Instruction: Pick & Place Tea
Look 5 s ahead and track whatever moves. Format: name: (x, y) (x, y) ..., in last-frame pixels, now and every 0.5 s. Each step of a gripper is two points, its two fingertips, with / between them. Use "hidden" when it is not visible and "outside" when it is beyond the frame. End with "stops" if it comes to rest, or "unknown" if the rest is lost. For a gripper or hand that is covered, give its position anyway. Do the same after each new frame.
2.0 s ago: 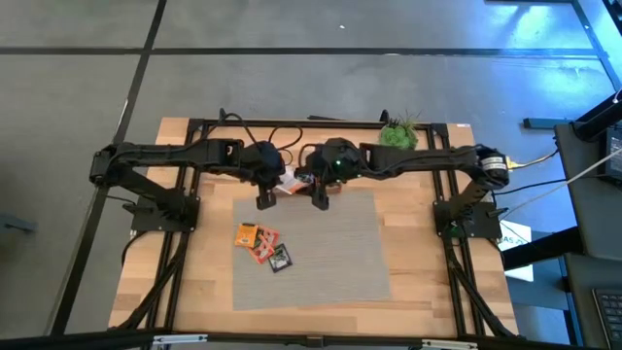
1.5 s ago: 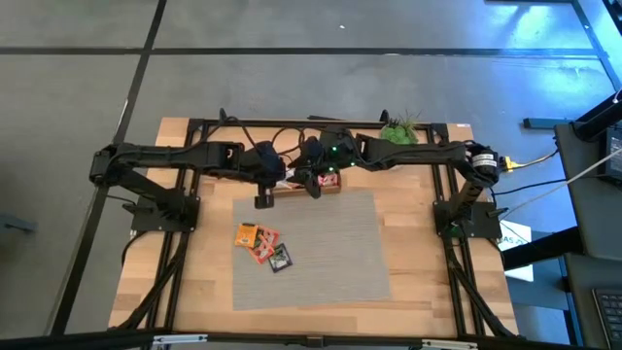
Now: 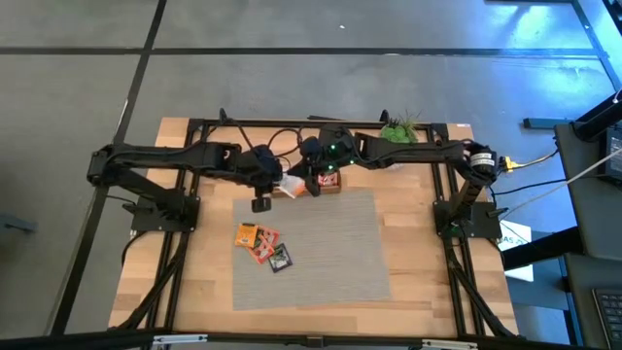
white and orange tea packet: (291, 186) (286, 158) (293, 159) (281, 182) stops
robot's left gripper: (279, 182)/(279, 185) (268, 172)/(269, 176) (270, 171)/(272, 175) (273, 169)/(274, 173) (273, 169)/(274, 173) (273, 169)/(274, 173) (271, 172)/(272, 176) (275, 178)/(277, 182) (279, 170)/(280, 175) (279, 168)/(281, 174) (281, 163)/(284, 169)
robot's right gripper: (287, 172)/(287, 172) (284, 152)/(284, 152) (294, 155)/(294, 155) (280, 172)/(280, 172) (278, 172)/(279, 172) (278, 171)/(278, 171) (280, 173)/(282, 166) (304, 188)/(304, 178) stops

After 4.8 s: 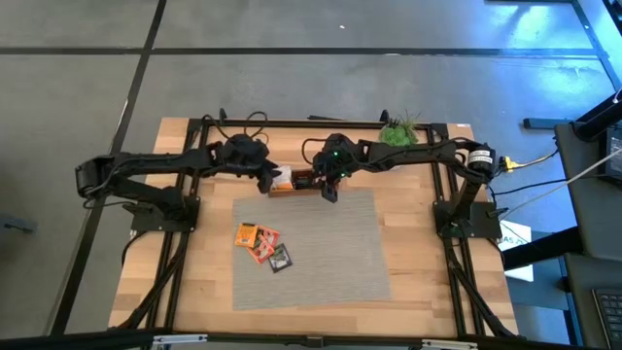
robot's left gripper: (278, 167)/(282, 173) (283, 166)/(285, 172) (284, 167)/(286, 174) (283, 166)/(284, 172) (284, 173)/(285, 178) (280, 175)/(281, 175) (282, 168)/(282, 168) (282, 174)/(282, 174) (286, 178)/(286, 178) stops

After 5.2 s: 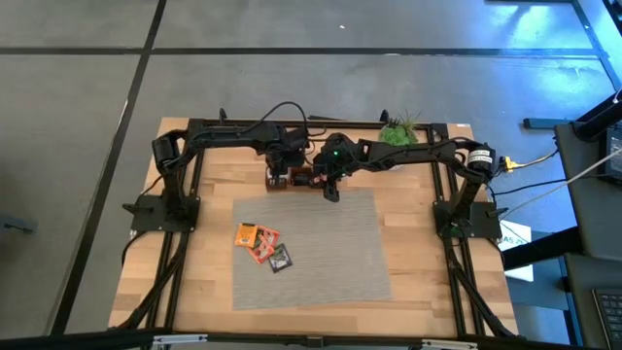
robot's left gripper: (282, 173)/(282, 173) (286, 174)/(286, 174) (287, 174)/(286, 177) (285, 157)/(285, 161) (297, 163)/(298, 166) (297, 171)/(298, 175) (287, 190)/(287, 193) (277, 220)/(278, 223) (294, 240)/(296, 243) (301, 258)/(303, 261) (288, 264)/(290, 267)
robot's right gripper: (310, 188)/(310, 178) (310, 187)/(310, 178) (310, 188)/(310, 178) (309, 189)/(309, 180) (305, 201)/(304, 191) (306, 177)/(309, 167) (298, 179)/(300, 168) (296, 202)/(296, 193) (297, 226)/(296, 216) (300, 230)/(300, 220) (300, 230)/(300, 221)

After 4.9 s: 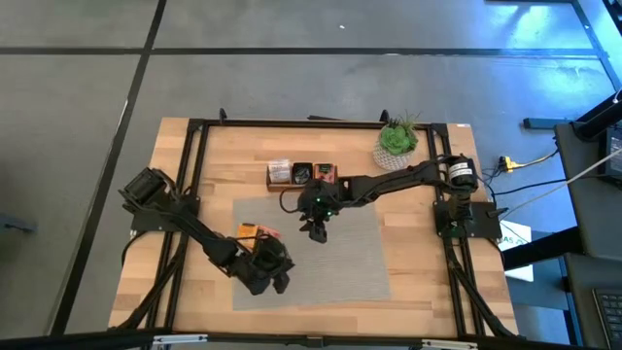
black tea packet: hidden (280, 258) (280, 258) (280, 258) (280, 258) (280, 258) (280, 258) (280, 258) (280, 257) (280, 250) (286, 208)
robot's left gripper: (293, 263)/(295, 266) (279, 266)/(281, 269) (277, 265)/(279, 268) (277, 265)/(279, 269) (277, 265)/(278, 269) (277, 266)/(278, 270) (276, 265)/(277, 270) (276, 264)/(277, 268) (276, 264)/(278, 268) (277, 266)/(279, 270) (285, 250)/(286, 254)
robot's right gripper: (300, 230)/(300, 221) (294, 235)/(294, 227) (290, 242)/(291, 234) (287, 248)/(289, 240) (280, 254)/(283, 247) (275, 244)/(277, 238) (281, 253)/(283, 246) (283, 256)/(285, 249) (281, 254)/(282, 251) (282, 251)/(282, 251) (287, 207)/(287, 207)

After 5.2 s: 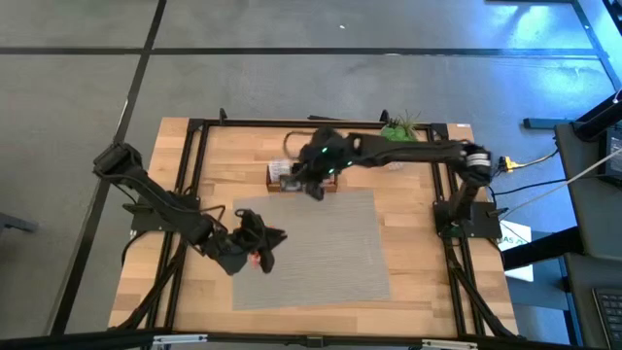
black tea packet: (291, 183) (301, 176) stops
robot's left gripper: (285, 234)/(287, 238) (290, 221)/(292, 225) (290, 222)/(292, 225) (290, 222)/(292, 226) (290, 222)/(292, 226) (290, 225)/(292, 228) (260, 250)/(262, 253) (260, 263)/(263, 266) stops
robot's right gripper: (295, 181)/(295, 181) (310, 170)/(310, 170) (308, 172)/(308, 172) (308, 168)/(308, 168) (305, 178)/(305, 178) (307, 172)/(310, 164) (301, 199)/(302, 189) (295, 220)/(295, 211) (286, 231)/(286, 224) (268, 240)/(270, 230) (263, 247)/(266, 236)

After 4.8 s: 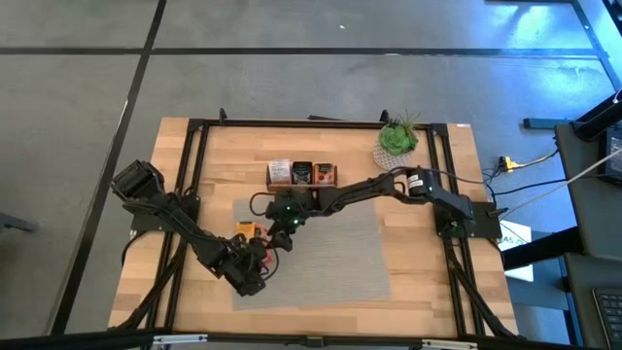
red tea packet: (262, 253) (262, 253) (262, 253) (263, 252) (263, 252) (264, 252) (264, 249) (266, 236) (286, 198) (313, 178) (324, 174)
robot's left gripper: (261, 264)/(262, 267) (261, 264)/(262, 267) (261, 263)/(263, 267) (261, 263)/(263, 267) (262, 262)/(264, 266) (262, 262)/(264, 266) (264, 263)/(266, 267) (273, 251)/(275, 255) (271, 218)/(274, 221) (275, 202)/(278, 206) (276, 203)/(279, 207)
robot's right gripper: (265, 247)/(267, 235) (261, 250)/(265, 240) (263, 250)/(265, 241) (264, 247)/(265, 243) (265, 245)/(265, 243) (266, 245)/(266, 244) (267, 242)/(267, 242) (261, 232)/(261, 232) (280, 190)/(280, 190) (327, 159)/(327, 159) (334, 167)/(334, 167)

